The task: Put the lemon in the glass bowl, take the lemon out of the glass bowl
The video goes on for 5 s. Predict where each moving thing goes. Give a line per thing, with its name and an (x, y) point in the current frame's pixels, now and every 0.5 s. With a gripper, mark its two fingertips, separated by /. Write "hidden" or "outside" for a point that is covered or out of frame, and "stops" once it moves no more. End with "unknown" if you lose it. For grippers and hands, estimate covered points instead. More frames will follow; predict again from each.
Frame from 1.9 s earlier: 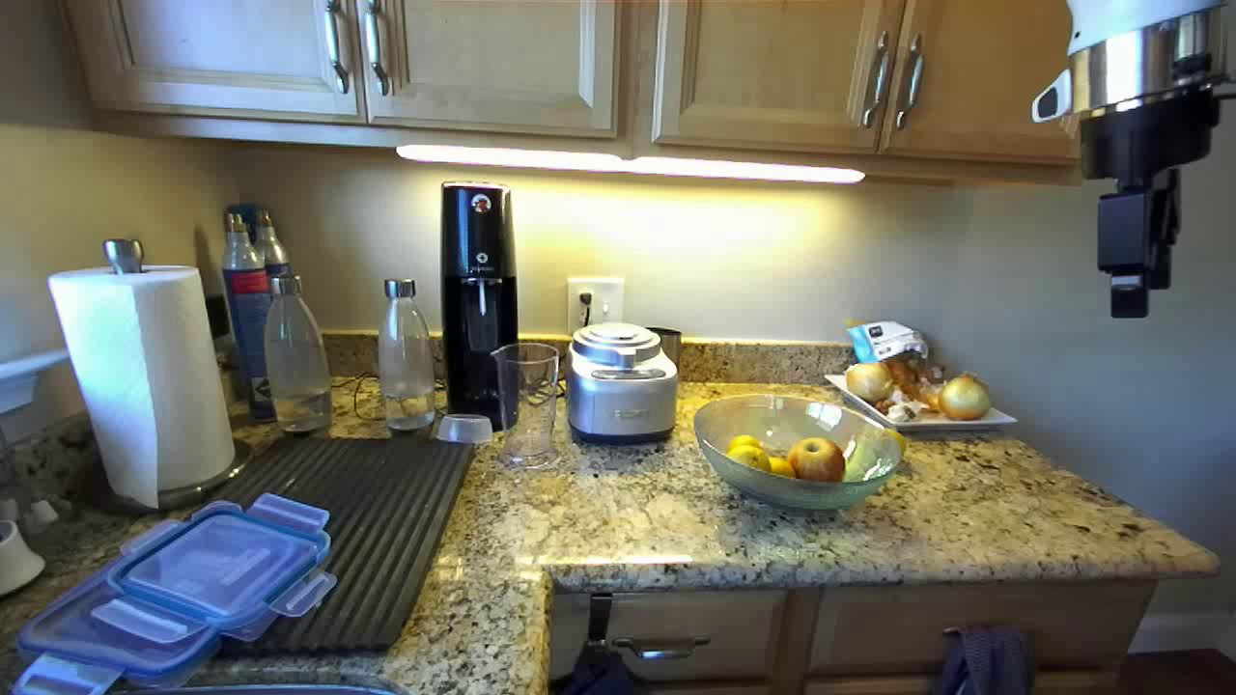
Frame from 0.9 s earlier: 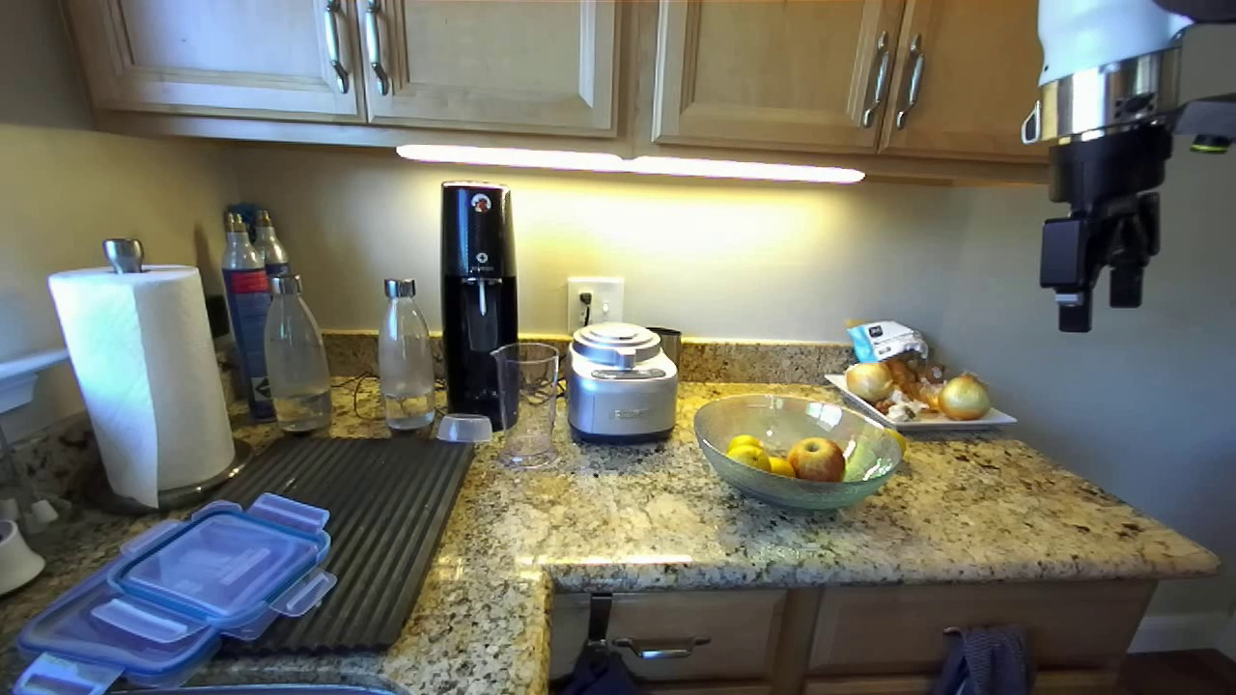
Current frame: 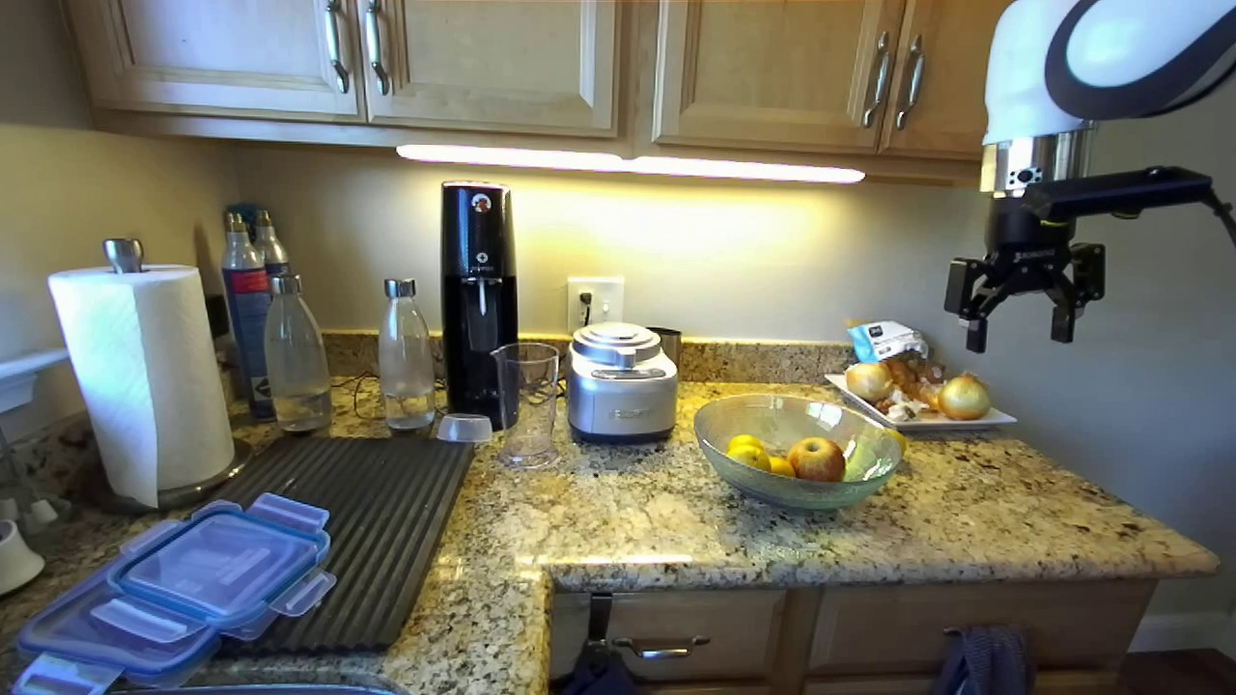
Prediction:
gripper: (1056, 340)/(978, 350) (1035, 349)/(952, 352) (979, 370)/(902, 359) (940, 392)/(878, 369) (935, 392)/(875, 369) (942, 385)/(898, 359) (932, 404)/(899, 374) (922, 423)/(892, 393) (908, 440)/(881, 410) (901, 454)/(878, 424) (900, 461)/(880, 433)

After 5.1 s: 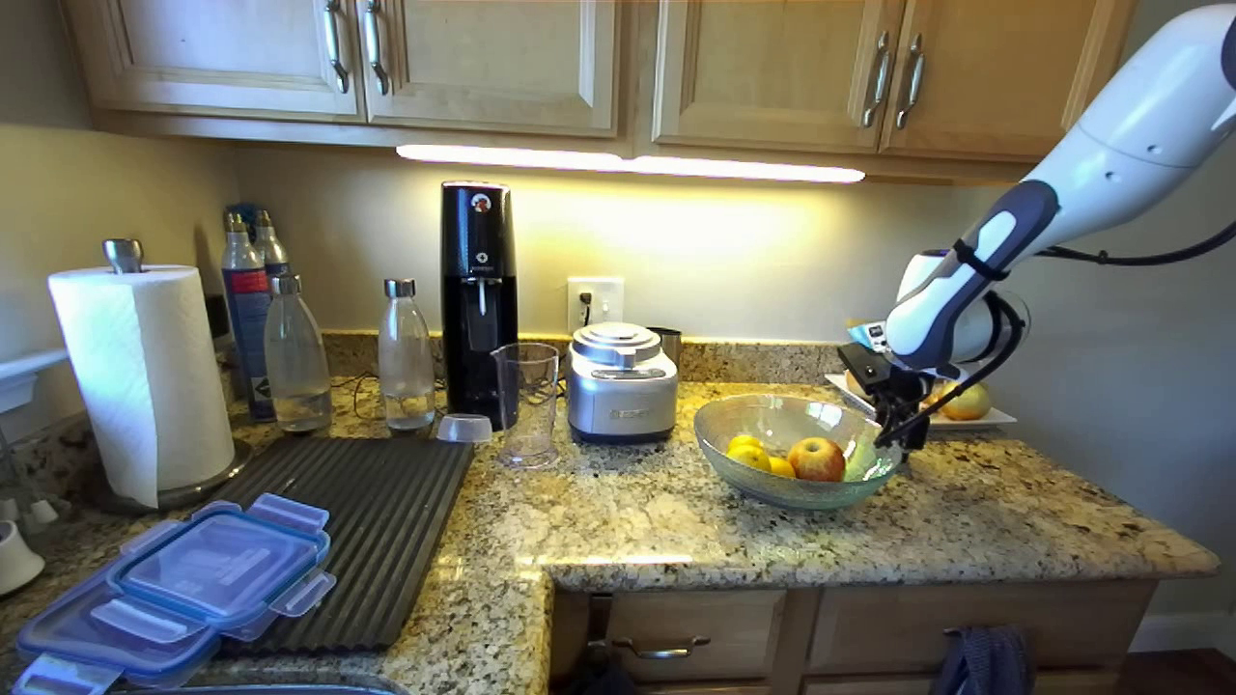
yellow lemon: (886, 446) (882, 426) (879, 386) (835, 365) (800, 381) (789, 407) (783, 428) (776, 448) stops
gripper: (899, 461)/(881, 433) (893, 440)/(881, 422) (893, 397)/(879, 379) (851, 374)/(834, 355) (816, 395)/(794, 375) (807, 420)/(783, 400) (805, 427)/(778, 405) (807, 404)/(768, 370) (820, 386)/(778, 355) (819, 399)/(779, 369) (806, 426)/(771, 396)

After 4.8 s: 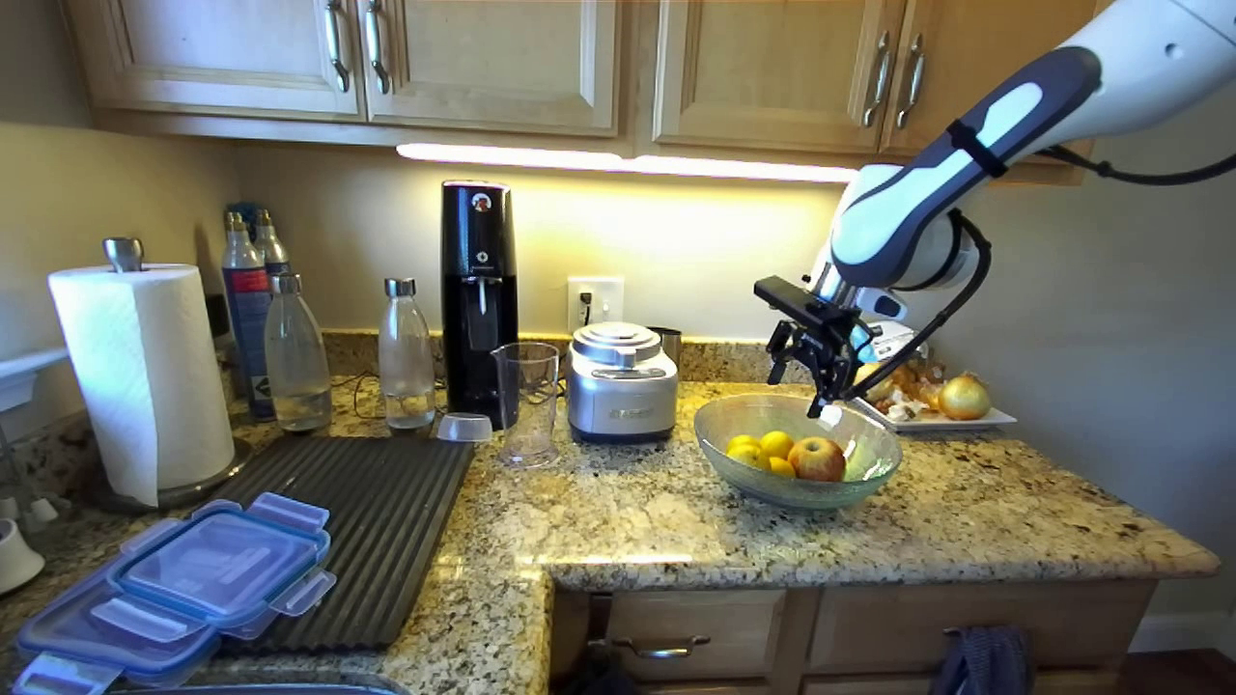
yellow lemon: (776, 448) (776, 448) (776, 448) (776, 448) (776, 448) (776, 448) (775, 447) (774, 446) (771, 439) (777, 404) (820, 375)
gripper: (812, 417)/(775, 386) (800, 437)/(766, 408) (789, 449)/(761, 420) (787, 452)/(762, 423) (786, 451)/(762, 423) (781, 453)/(757, 424) (781, 459)/(761, 434) (776, 457)/(762, 440) (775, 452)/(762, 435) (777, 413)/(764, 396) (822, 369)/(808, 353)

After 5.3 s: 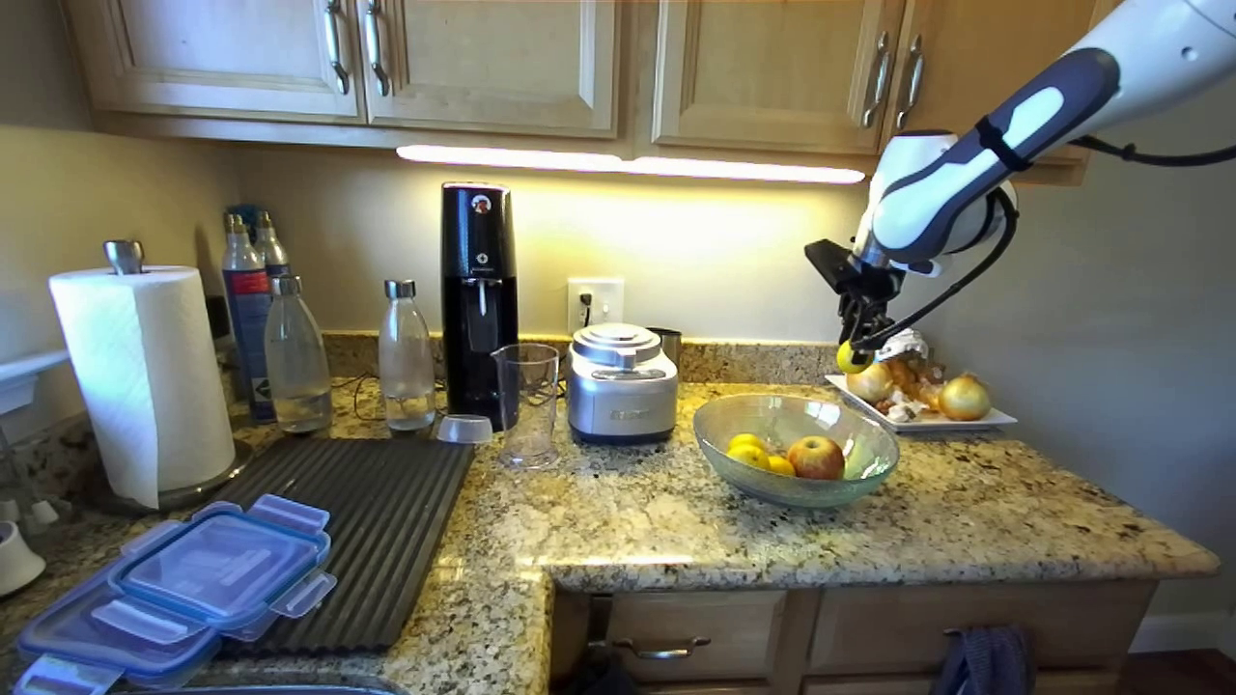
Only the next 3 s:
yellow lemon: (856, 357) (896, 390) (917, 423) (909, 447) stops
gripper: (857, 362)/(845, 345) (900, 396)/(889, 379) (919, 429)/(910, 413) (906, 458)/(900, 441) (905, 433)/(897, 409) (906, 398)/(888, 373) (921, 380)/(896, 358)

